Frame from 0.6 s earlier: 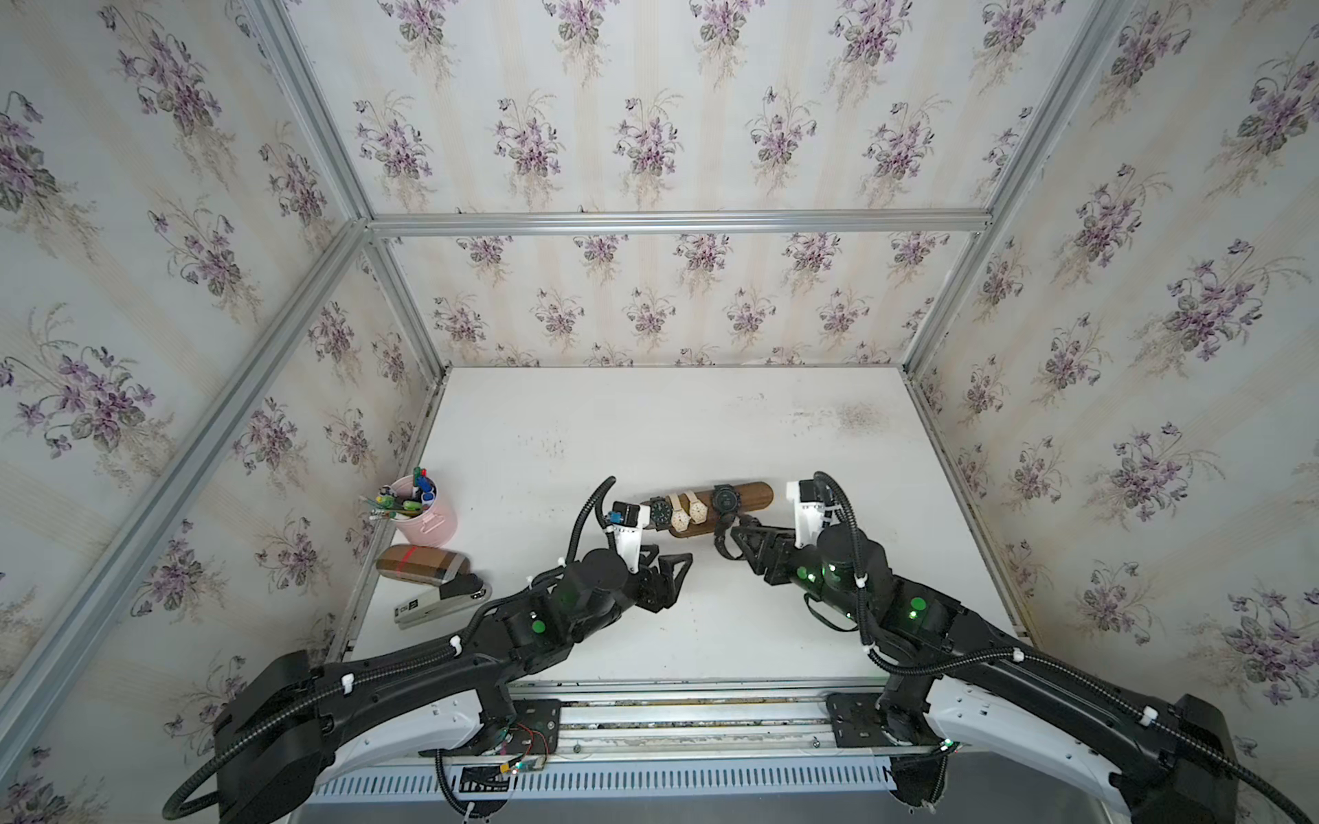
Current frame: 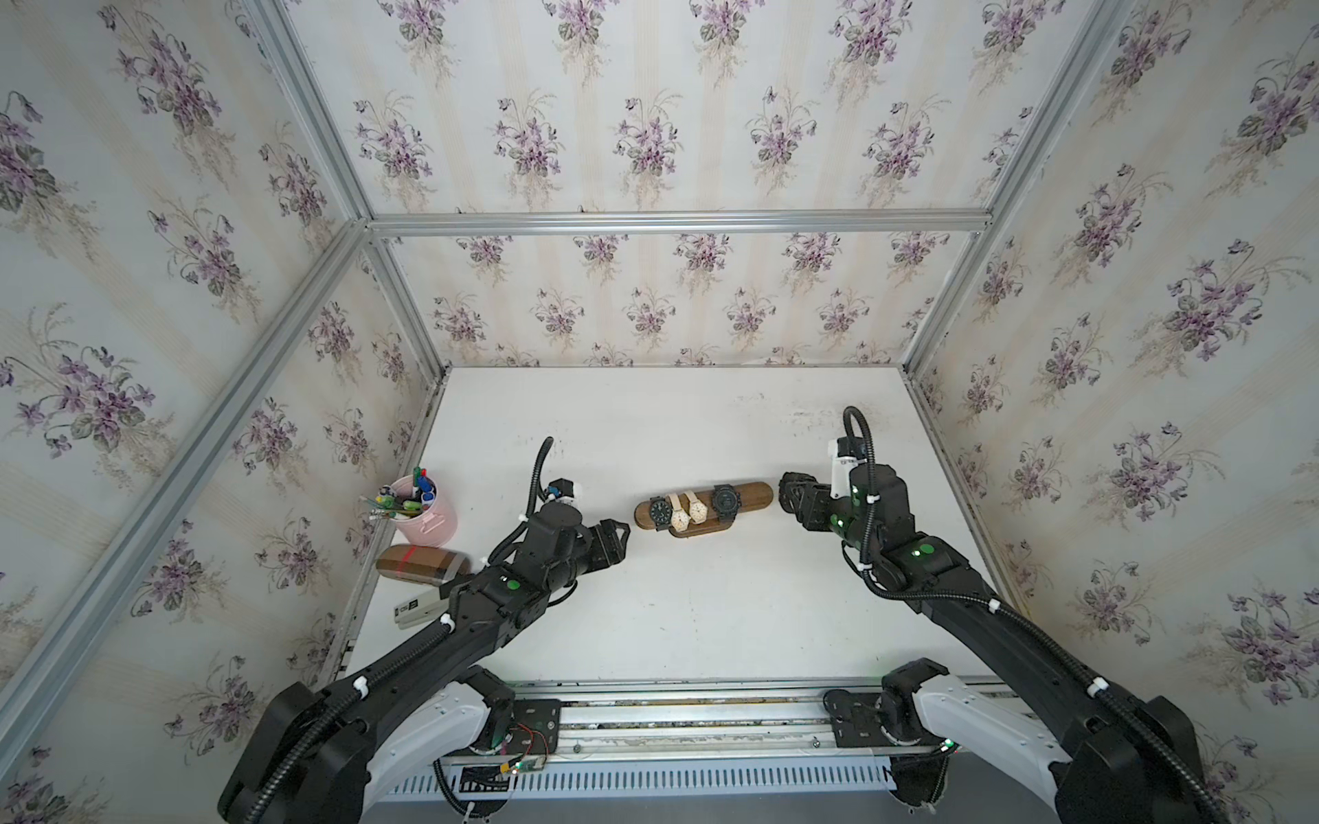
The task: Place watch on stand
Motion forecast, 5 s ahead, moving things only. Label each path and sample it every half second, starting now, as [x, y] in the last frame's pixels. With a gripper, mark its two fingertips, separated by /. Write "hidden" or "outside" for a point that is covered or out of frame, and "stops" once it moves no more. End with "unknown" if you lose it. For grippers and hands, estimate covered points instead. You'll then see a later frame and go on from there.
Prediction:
chunky black watch: [795, 492] [788, 490] [775, 488] [766, 491] [758, 493] stops
robot's left gripper: [597, 538]/[628, 529] [614, 522]/[642, 513] [630, 513]/[650, 507] [637, 509]/[652, 505] [635, 511]/[651, 506] [633, 511]/[649, 506] [608, 505]/[642, 497] [522, 501]/[577, 492] [500, 498]/[553, 496] [508, 481]/[559, 483] [518, 479]/[566, 483]
robot's right gripper: [791, 487]/[814, 488] [782, 479]/[806, 480] [766, 482]/[789, 480] [752, 484]/[776, 480] [742, 489]/[765, 484] [739, 489]/[769, 483] [751, 472]/[783, 467] [811, 453]/[864, 463] [828, 471]/[881, 480] stops

